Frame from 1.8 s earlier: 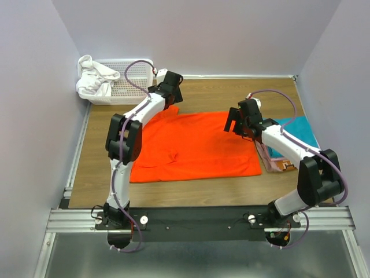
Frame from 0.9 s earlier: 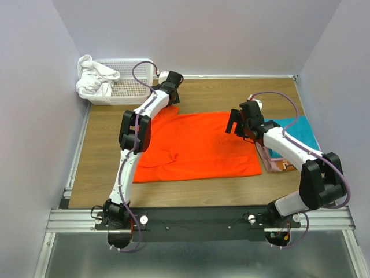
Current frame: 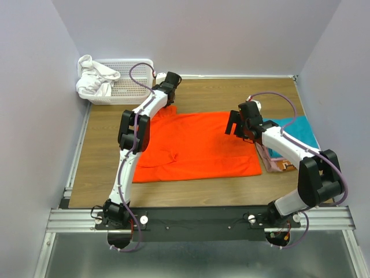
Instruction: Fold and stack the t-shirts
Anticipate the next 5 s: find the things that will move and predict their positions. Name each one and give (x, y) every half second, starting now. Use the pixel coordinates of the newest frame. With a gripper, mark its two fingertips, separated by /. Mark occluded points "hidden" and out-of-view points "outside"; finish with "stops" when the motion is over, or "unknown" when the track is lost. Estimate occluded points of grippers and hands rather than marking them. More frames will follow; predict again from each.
orange t-shirt: (194, 147) (194, 147) (194, 147) (194, 147) (194, 147) (194, 147) (194, 148) (194, 151) (196, 154) stops
robot's left gripper: (160, 105)/(160, 105) (159, 106)/(159, 106) (159, 106)/(159, 106) (158, 106)/(158, 106) (157, 106)/(157, 106) (154, 107)/(154, 107) (151, 116)/(151, 116) (152, 124)/(152, 124) (150, 131)/(150, 131) (154, 140)/(154, 140) (154, 150)/(154, 150)
robot's right gripper: (227, 131)/(245, 135) (232, 117)/(249, 123) (231, 106)/(245, 111) (234, 107)/(244, 111) (239, 110)/(239, 110) (241, 108)/(241, 108) (243, 112)/(243, 112) (245, 117)/(245, 117) (246, 118)/(246, 118) (246, 120)/(246, 120) (247, 124)/(247, 124)

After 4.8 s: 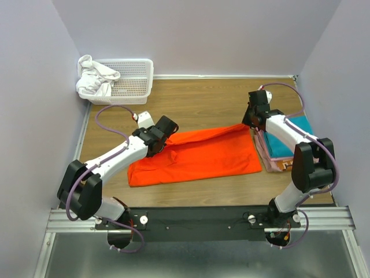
orange t-shirt: (197, 156) (196, 157) (196, 158) (196, 158) (196, 159) (196, 161) (196, 161) (197, 148) (205, 147) (199, 150) (198, 149)
robot's left gripper: (154, 146)/(154, 146) (157, 158)/(157, 158) (152, 162)/(167, 156) (152, 148)/(170, 142) (154, 165)/(172, 162) (160, 170)/(177, 166) (153, 165)/(170, 160) (158, 141)/(174, 136) (172, 117)/(188, 115) (185, 111)/(200, 109) (196, 107)/(210, 104)
robot's right gripper: (246, 122)/(246, 122) (247, 126)/(247, 126) (247, 131)/(254, 133) (232, 131)/(249, 136) (227, 138)/(243, 143) (229, 138)/(245, 143) (225, 130)/(242, 134) (226, 137)/(242, 141) (224, 155)/(240, 160) (206, 177)/(221, 179) (198, 184)/(212, 185)

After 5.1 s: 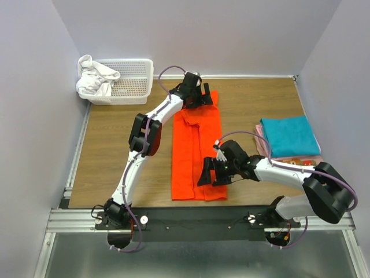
orange t-shirt: (198, 148) (198, 141) (197, 139) (197, 139) (197, 139) (197, 139) (197, 139) (197, 139) (197, 140) (197, 138) (196, 128)
robot's left gripper: (196, 106)/(211, 103) (192, 100)/(205, 94) (188, 92)/(202, 85) (182, 78)/(199, 72) (166, 159)/(183, 155) (162, 183)/(178, 178) (174, 188)/(183, 186) (180, 188)/(181, 188) (181, 189)/(181, 189) (182, 183)/(182, 183) (185, 158)/(185, 158)
robot's right gripper: (198, 184)/(212, 185) (202, 164)/(218, 164) (212, 152)/(228, 156) (211, 159)/(227, 161) (203, 176)/(218, 175) (207, 179)/(221, 177) (220, 179)/(234, 181) (226, 182)/(234, 183) (223, 186)/(223, 186) (222, 180)/(222, 180) (219, 160)/(219, 160)

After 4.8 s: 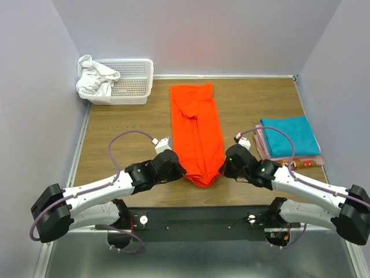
orange t-shirt: (197, 134) (195, 121) (195, 117) (195, 115) stops
robot's left gripper: (185, 171)/(185, 171) (180, 145)/(180, 145) (176, 130)/(176, 130) (175, 121)/(175, 121) (175, 118)/(175, 118) (174, 119)/(174, 119) (166, 120)/(182, 116) (166, 122)/(183, 118) (173, 134)/(189, 131) (178, 137)/(193, 135) (177, 137)/(192, 135)
robot's right gripper: (220, 169)/(220, 169) (218, 148)/(218, 148) (220, 128)/(220, 128) (216, 118)/(216, 118) (215, 114)/(215, 114) (213, 114)/(213, 114) (208, 112)/(218, 114) (199, 111)/(214, 115) (181, 117)/(194, 122) (176, 110)/(187, 115) (179, 104)/(191, 110)

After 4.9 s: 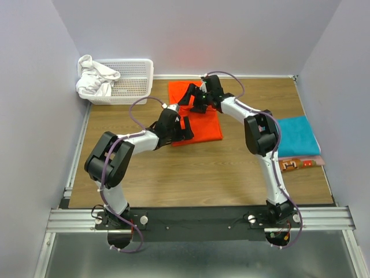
orange t-shirt: (194, 114) (193, 114) (193, 114) (193, 114) (193, 114) (195, 120) (199, 139) (198, 151) (196, 145) (193, 147) (193, 150)
robot's left gripper: (177, 137)/(193, 135) (170, 133)/(186, 130) (164, 143)/(176, 141) (173, 143)/(173, 143) (174, 143)/(174, 143) (172, 146)/(172, 146) (176, 179)/(176, 179) (178, 178)/(178, 178) (176, 158)/(176, 158) (172, 156)/(172, 156) (168, 157)/(168, 157)
robot's right gripper: (178, 105)/(190, 111) (200, 103)/(214, 108) (215, 131)/(230, 136) (216, 134)/(230, 139) (217, 138)/(224, 140) (220, 145)/(220, 145) (224, 180)/(224, 180) (225, 187)/(225, 187) (223, 166)/(223, 166) (224, 159)/(224, 159) (225, 155)/(225, 155)

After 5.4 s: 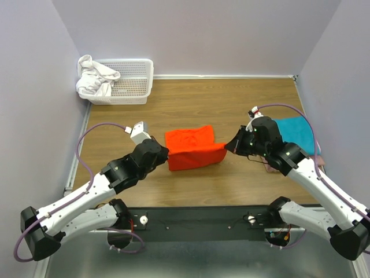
orange t-shirt: (194, 148) (193, 144) (193, 140) (194, 138) (193, 136) (193, 136) (193, 136) (193, 136) (193, 136) (193, 136) (187, 137)
robot's left gripper: (167, 149)/(167, 149) (162, 133)/(162, 133) (164, 125)/(164, 125) (168, 122)/(168, 122) (160, 121)/(176, 114) (169, 118)/(185, 113) (172, 121)/(187, 117) (170, 121)/(185, 117) (143, 117)/(159, 109) (140, 141)/(156, 134) (139, 143)/(155, 135)
robot's right gripper: (226, 146)/(226, 146) (223, 130)/(223, 130) (221, 123)/(221, 123) (219, 120)/(219, 120) (212, 114)/(219, 117) (203, 115)/(216, 119) (198, 116)/(210, 121) (198, 115)/(211, 119) (214, 121)/(228, 126) (209, 131)/(222, 135) (204, 136)/(209, 137)

